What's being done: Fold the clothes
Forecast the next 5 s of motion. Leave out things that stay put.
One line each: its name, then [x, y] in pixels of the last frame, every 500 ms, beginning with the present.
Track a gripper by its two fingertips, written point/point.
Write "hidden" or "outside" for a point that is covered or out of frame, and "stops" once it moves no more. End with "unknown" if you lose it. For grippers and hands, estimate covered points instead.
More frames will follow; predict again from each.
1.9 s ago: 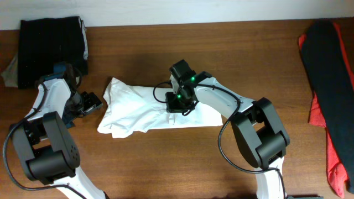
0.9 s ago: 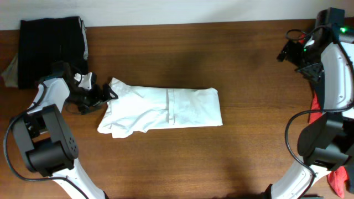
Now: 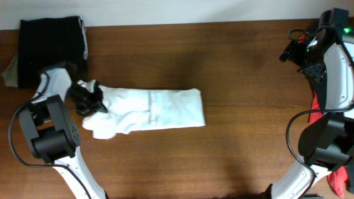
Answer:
white t-shirt with green print: [142, 109] [141, 106] [161, 108] [165, 109] [168, 107] [168, 105] [171, 106] [176, 105] [176, 104] [181, 104] [184, 103]
robot's left gripper: [106, 110]/[106, 110] [115, 95]/[116, 95] [155, 93]/[156, 93] [170, 97]/[175, 98] [177, 89]/[185, 91] [178, 89]/[185, 90] [193, 91]/[200, 92] [196, 88]/[211, 90] [188, 105]/[188, 105] [199, 104]/[200, 104] [200, 100]/[203, 100]

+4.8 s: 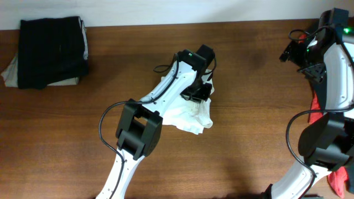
white t-shirt with green print: [184, 103] [184, 103] [184, 103] [184, 103] [184, 103] [188, 103] [178, 93] [137, 67] [97, 41] [68, 26] [62, 26]
robot's left gripper: [199, 102]/[200, 103] [204, 102]/[205, 102] [205, 103]/[206, 103] [204, 96]/[212, 99] [132, 73]/[154, 70] [163, 99]/[174, 95] [166, 90]/[167, 90] [109, 45]/[109, 45] [71, 21]/[71, 21] [45, 27]/[46, 27] [45, 29]/[46, 29]

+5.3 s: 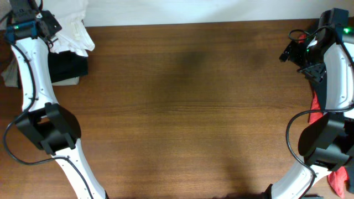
white t-shirt with green print: [62, 25] [55, 36] [48, 45] [48, 45] [52, 46] stops
robot's left gripper: [45, 25]/[46, 25] [38, 22]/[38, 22] [10, 65]/[30, 49] [27, 47]/[29, 46] [56, 48]/[62, 45] [19, 40]/[19, 40] [18, 47]/[23, 44] [25, 21]/[45, 5] [29, 27]/[48, 10] stops
robot's right gripper: [282, 61]/[305, 76] [282, 61]/[305, 76] [282, 61]/[305, 76] [282, 61]/[305, 76] [282, 61]/[305, 76] [282, 61]/[305, 76] [282, 61]/[305, 76] [271, 58]/[290, 75] [282, 86]/[308, 103] [272, 93]/[301, 104] [239, 123]/[263, 117]

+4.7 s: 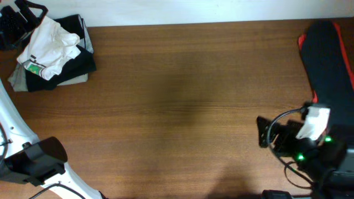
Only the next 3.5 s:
robot's left gripper: [29, 27]/[48, 10] [29, 27]/[48, 10] [29, 27]/[48, 10] [29, 27]/[48, 10] [90, 51]/[112, 41] [102, 101]/[132, 111] [90, 125]/[120, 125] [90, 128]/[120, 127]
robot's right gripper: [258, 116]/[286, 118] [238, 124]/[263, 119] [247, 121]/[276, 118] stops

